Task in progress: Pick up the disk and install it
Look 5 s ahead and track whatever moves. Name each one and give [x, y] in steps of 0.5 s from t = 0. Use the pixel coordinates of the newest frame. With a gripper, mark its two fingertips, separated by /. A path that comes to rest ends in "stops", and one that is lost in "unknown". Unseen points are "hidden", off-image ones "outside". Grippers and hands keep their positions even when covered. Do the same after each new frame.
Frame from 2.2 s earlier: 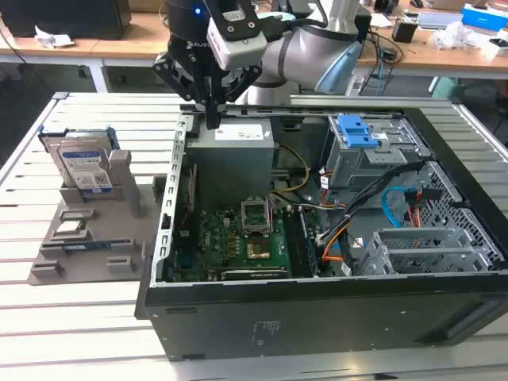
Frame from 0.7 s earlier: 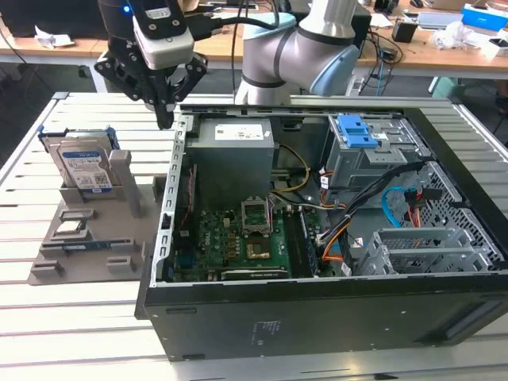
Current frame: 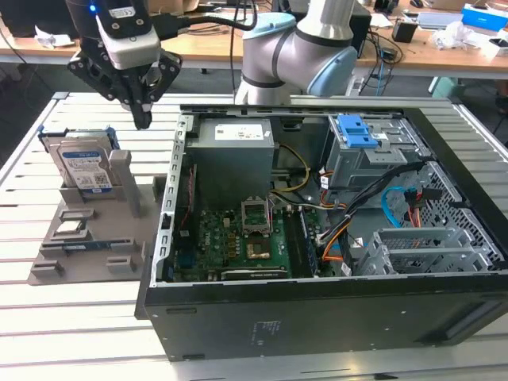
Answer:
black robot gripper: [140, 129]/[146, 129] [130, 129]/[137, 129] [120, 129]/[126, 128] [108, 129]/[114, 128] [96, 129]/[102, 128] [83, 129]/[90, 128] [71, 129]/[78, 128] [60, 129]/[66, 128] [48, 129]/[54, 128] [36, 130]/[42, 128] [24, 130]/[30, 129]

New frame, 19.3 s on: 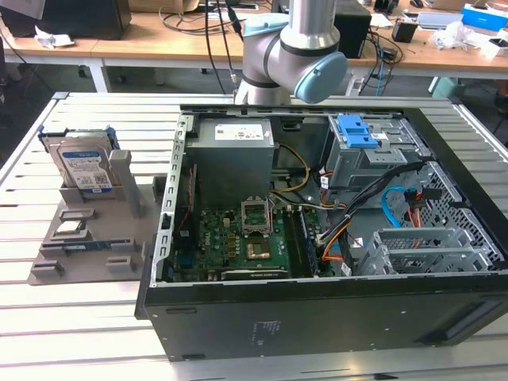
black robot gripper: [6, 129]/[8, 125] [7, 130]/[11, 124] [8, 131]/[13, 123] [10, 132]/[16, 121] [11, 133]/[19, 120] [15, 134]/[24, 119] [20, 135]/[31, 118] [31, 136]/[40, 120] [37, 136]/[46, 120] [42, 136]/[52, 119] [47, 137]/[56, 121]

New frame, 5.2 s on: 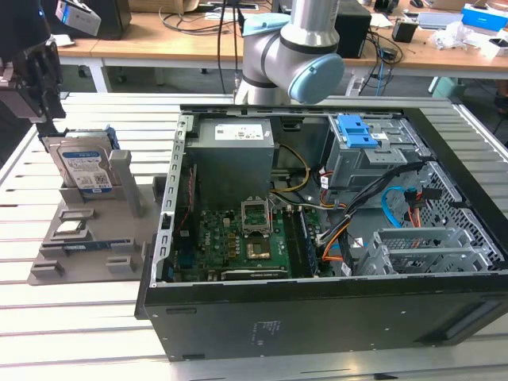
black robot gripper: [48, 138]/[57, 122] [50, 140]/[60, 125] [56, 141]/[65, 127] [62, 143]/[70, 129] [66, 149]/[74, 135] [70, 154]/[77, 139] [71, 156]/[78, 141] [72, 158]/[79, 143] [73, 161]/[80, 146] stops

